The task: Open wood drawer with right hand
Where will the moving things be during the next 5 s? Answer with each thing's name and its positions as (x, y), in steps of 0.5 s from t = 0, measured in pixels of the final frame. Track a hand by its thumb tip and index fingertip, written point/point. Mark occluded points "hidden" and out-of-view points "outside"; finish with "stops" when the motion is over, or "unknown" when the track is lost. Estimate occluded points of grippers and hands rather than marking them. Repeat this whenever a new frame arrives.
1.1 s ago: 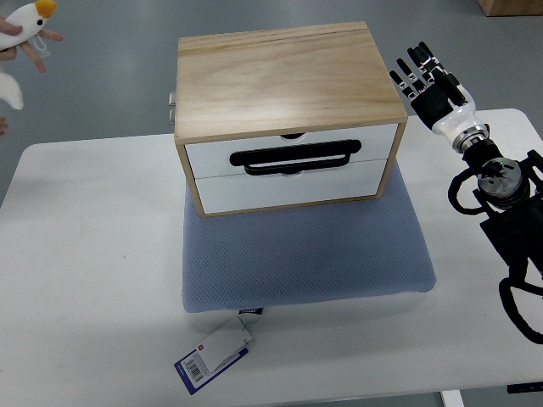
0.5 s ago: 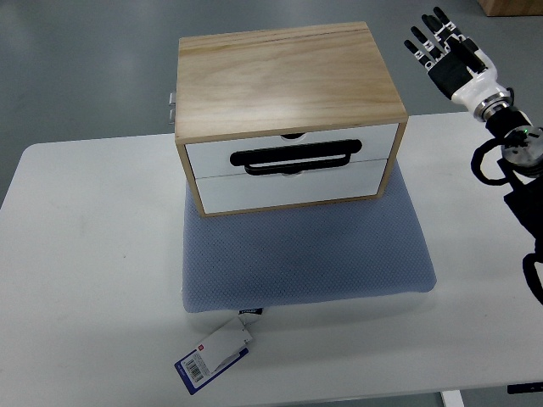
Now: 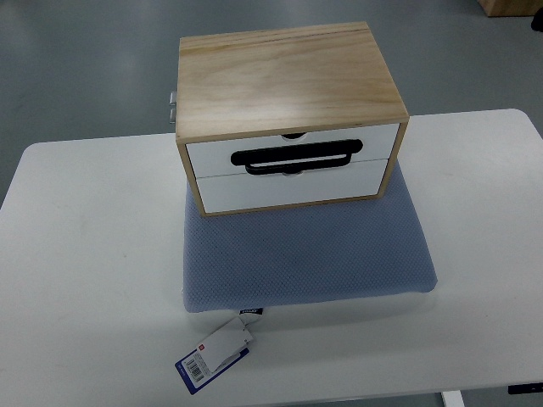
white-fronted wooden drawer with black handle: (291, 148) (291, 148) (291, 148) (291, 148) (291, 148) (291, 148) (292, 151) (294, 161) (297, 170) (299, 178) (300, 183)
black and white robot hand: outside (283, 54)/(239, 20) (267, 163)/(219, 110) (283, 193)/(247, 145) (301, 199)/(268, 152) (312, 206)/(280, 161) (316, 217)/(281, 174) (316, 230)/(276, 191) (324, 249)/(277, 212) (331, 262)/(279, 227) (338, 272)/(281, 237)

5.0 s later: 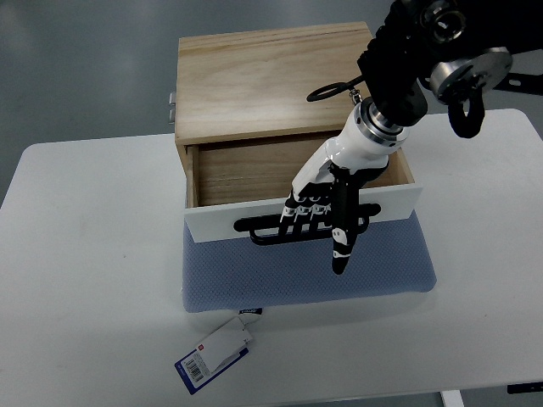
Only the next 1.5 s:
black and white robot hand: (338, 272)/(281, 237) (314, 167)/(252, 118) outside outside

